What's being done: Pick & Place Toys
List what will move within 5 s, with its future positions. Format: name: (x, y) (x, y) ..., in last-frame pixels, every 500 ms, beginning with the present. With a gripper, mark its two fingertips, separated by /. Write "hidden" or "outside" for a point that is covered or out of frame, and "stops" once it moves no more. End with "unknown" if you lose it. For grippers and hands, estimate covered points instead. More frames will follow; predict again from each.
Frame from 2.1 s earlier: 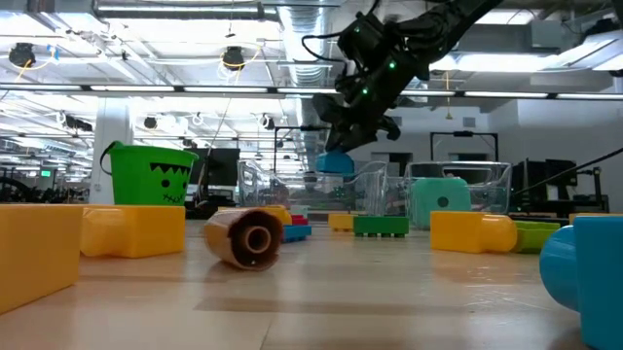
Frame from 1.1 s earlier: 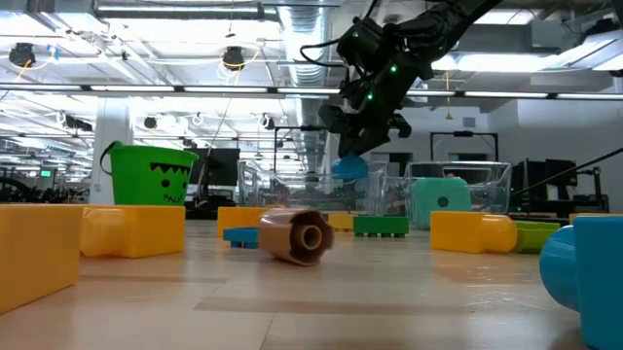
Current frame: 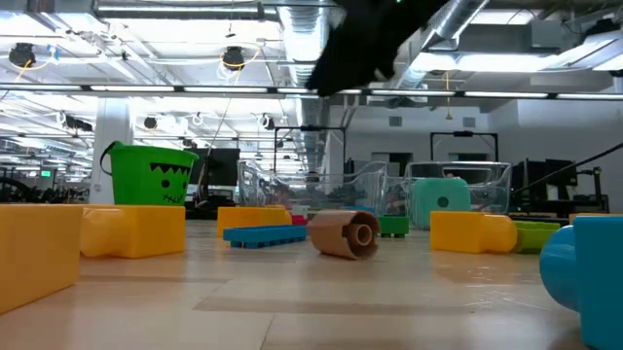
brown cylindrical toy: (344, 234) (366, 233) (385, 232) (400, 231) (412, 230) stops
yellow block: (130, 231) (130, 231) (130, 231) (130, 231) (130, 231) (132, 210) (169, 224) (173, 225) (173, 225) (179, 224) (184, 224)
robot's left gripper: outside outside outside (191, 132)/(127, 108) (180, 179)/(149, 166) (108, 201)/(68, 185) (90, 240)/(69, 240) (120, 228)/(102, 232) (127, 248)/(116, 264) (145, 244)/(132, 257) (174, 233)/(166, 237)
robot's right gripper: (308, 87)/(318, 94) outside outside outside outside/(407, 3) outside/(407, 2) outside/(404, 5) outside/(404, 5) outside/(405, 5) outside/(406, 5) outside/(409, 4)

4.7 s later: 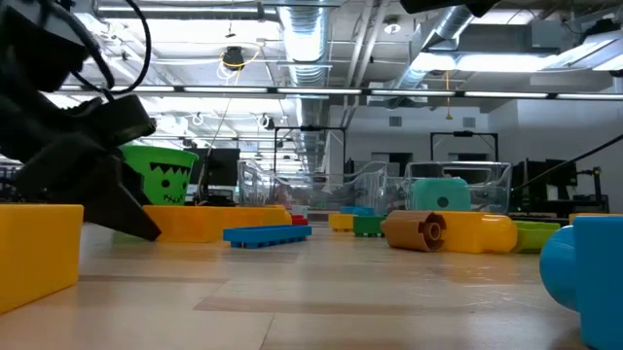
yellow block: (181, 224) (187, 224) (188, 207) (189, 185) (201, 151) (261, 89) (304, 118) (302, 141) (300, 159) (298, 201) (297, 202)
long flat blue brick: (268, 236) (268, 236) (272, 236) (277, 236) stops
robot's left gripper: (159, 239)/(149, 248) (175, 233)/(167, 235) (173, 233)/(172, 231) (173, 231)/(173, 231) (192, 145)/(192, 144) (252, 102)/(252, 102) (293, 138)/(293, 138) (288, 155)/(288, 155) (285, 159)/(286, 158) (278, 161)/(290, 156) (290, 110)/(294, 90)
robot's right gripper: outside/(407, 4) outside/(409, 5) outside/(409, 5) outside/(410, 5) outside/(410, 5) outside/(390, 31) (408, 2)/(392, 33) (416, 1)/(399, 33) outside/(406, 32) outside/(406, 33) (444, 2)/(420, 36)

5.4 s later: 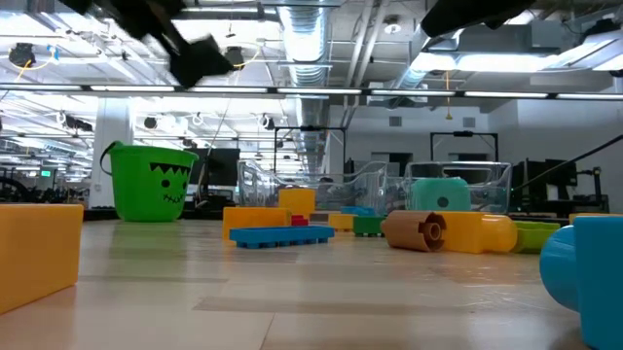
yellow block: (21, 258) (21, 258) (21, 258) (21, 258) (48, 253) (91, 244) (175, 204) (279, 105) (287, 95) (266, 127) (270, 142)
robot's left gripper: (231, 69)/outside (129, 38)/outside (49, 151)/outside (30, 235)/outside (60, 249)/outside (90, 251)/outside (185, 229)/(157, 240) (281, 93)/(289, 86) (277, 104)/(293, 99) (257, 135)/(275, 132) (259, 149)/(277, 146)
robot's right gripper: outside/(428, 29) outside/(426, 27) outside/(426, 27) outside/(426, 27) outside/(426, 27) outside/(427, 27) outside/(428, 30) outside/(429, 32) (461, 3)/(433, 38) (459, 2)/(431, 37) (451, 7)/(426, 40)

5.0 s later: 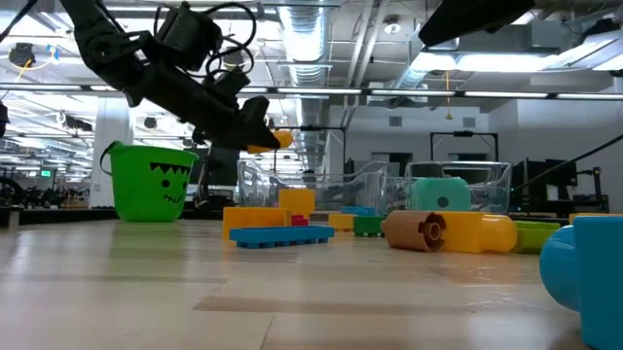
yellow block: (270, 142) (269, 144) (269, 145) (272, 183) (268, 210) (267, 215) (267, 215) (267, 215) (267, 215) (267, 215) hidden
yellow block: (257, 224) (257, 224) (257, 224) (257, 224) (257, 224) (257, 224) (257, 224) (257, 224) (257, 224) (261, 219) (295, 218)
long flat blue brick: (281, 236) (281, 236) (281, 236) (281, 236) (281, 236) (281, 236) (281, 236) (281, 236) (281, 236) (284, 236) (310, 239)
robot's left gripper: (259, 149)/(277, 146) (259, 152)/(278, 150) (259, 152)/(279, 150) (258, 151)/(280, 149) (265, 146)/(290, 139) (271, 158)/(263, 139) (256, 176)/(248, 170) (258, 202)/(248, 198) (256, 224)/(248, 227) (256, 223)/(251, 224) (274, 175)/(272, 170)
robot's right gripper: (451, 7)/(426, 40) (452, 8)/(426, 41) (452, 8)/(426, 41) (452, 8)/(427, 41) (454, 10)/(428, 42) (471, 5)/(441, 40) (461, 7)/(433, 40) (461, 5)/(433, 39) (462, 8)/(434, 41) stops

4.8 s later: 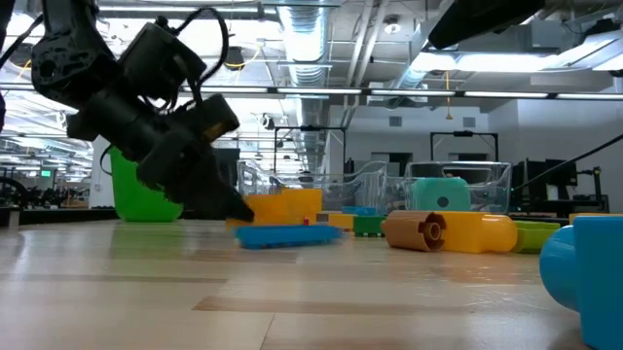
yellow block: (266, 212) (339, 227) (339, 227) (339, 227) (339, 227) (338, 227) (338, 227) (341, 217) (349, 193) (343, 58) (315, 69)
long flat blue brick: (288, 236) (342, 244) (342, 244) (342, 244) (342, 244) (346, 244) (351, 243) stops
robot's left gripper: (258, 218)/(253, 218) (283, 105)/(283, 103) (296, 108)/(288, 90) (343, 156)/(351, 144) (338, 173)/(344, 161) (331, 224)/(338, 227) (330, 225)/(337, 227) (332, 223)/(337, 224) (340, 195)/(347, 189) (335, 68)/(343, 45) (307, 75)/(322, 63)
robot's right gripper: (464, 11)/(436, 43) (465, 11)/(436, 43) (461, 14)/(433, 45) (491, 1)/(453, 38) stops

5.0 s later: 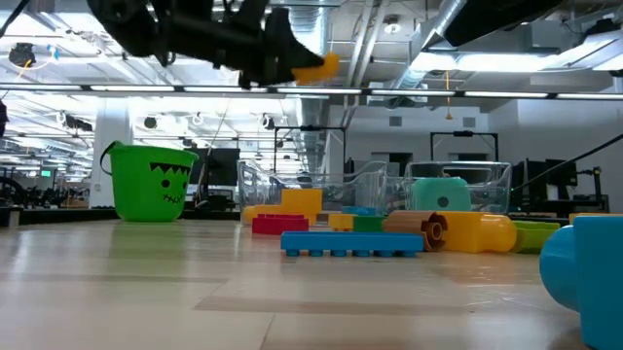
yellow block: (315, 69) (306, 143) (304, 148) (304, 148) (306, 165) (311, 193) (321, 199) (327, 202) stops
robot's left gripper: (307, 75)/(322, 63) (297, 145)/(314, 140) (293, 150)/(312, 146) (293, 150)/(312, 146) (293, 150)/(312, 146) (292, 151)/(314, 145) (309, 152)/(326, 137) (317, 163)/(326, 146) (288, 191)/(291, 190) (288, 190)/(292, 190) (288, 212)/(293, 216)

